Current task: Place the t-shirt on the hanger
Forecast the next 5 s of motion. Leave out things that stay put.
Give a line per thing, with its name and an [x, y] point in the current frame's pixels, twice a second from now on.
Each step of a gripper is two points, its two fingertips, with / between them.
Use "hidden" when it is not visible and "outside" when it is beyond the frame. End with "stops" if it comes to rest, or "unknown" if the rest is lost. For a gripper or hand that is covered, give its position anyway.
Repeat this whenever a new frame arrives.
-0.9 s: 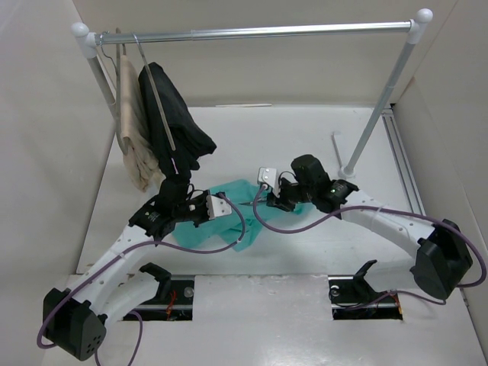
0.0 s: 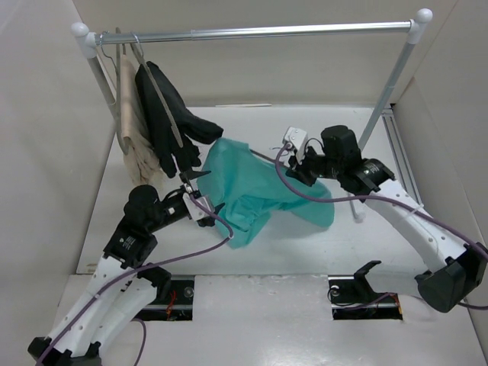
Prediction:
teal t-shirt: [256, 190] [262, 181] [262, 184] [279, 173] [322, 141] [361, 113] [360, 117] [356, 125] [355, 114] [352, 92] [353, 100]
grey-brown clothes hanger: [271, 162] [274, 156] [277, 159] [300, 139] [339, 93] [376, 52] [379, 60] [376, 74] [382, 61] [384, 41] [377, 49]
robot's left gripper: [211, 172]/[225, 202] [230, 177]/[246, 202] [244, 183]/[245, 184] [230, 188]/[231, 190] [229, 185]/[237, 200] [225, 187]/[234, 203] [223, 189]/[232, 205] stops
robot's right gripper: [286, 172]/[286, 171] [288, 161]/[288, 161] [277, 180]/[277, 180] [305, 161]/[306, 160] [362, 99]/[362, 99] [391, 78]/[392, 78] [389, 80]/[389, 80] [375, 105]/[375, 105] [395, 66]/[395, 66] [382, 57]/[382, 57] [367, 70]/[399, 62]

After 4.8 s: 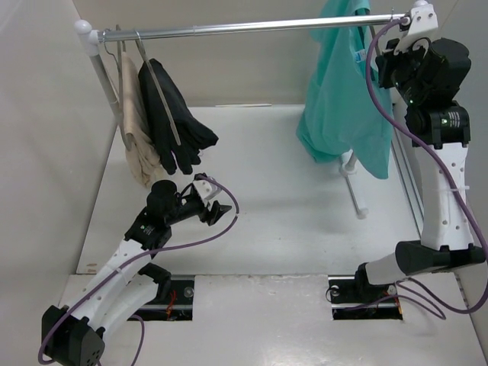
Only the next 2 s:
teal t-shirt: [347, 90] [361, 113] [361, 119] [368, 120] [369, 122]
grey-brown clothes hanger: [377, 44] [378, 55] stops
robot's left gripper: [222, 190]/[231, 205] [221, 191]/[230, 206] [214, 193]/[224, 207] [202, 192]/[214, 205] [199, 191]/[212, 203]
robot's right gripper: [380, 57]/[382, 57] [399, 77]/[446, 66] [319, 139]/[343, 113] [309, 215]/[326, 201] [310, 215]/[329, 203]

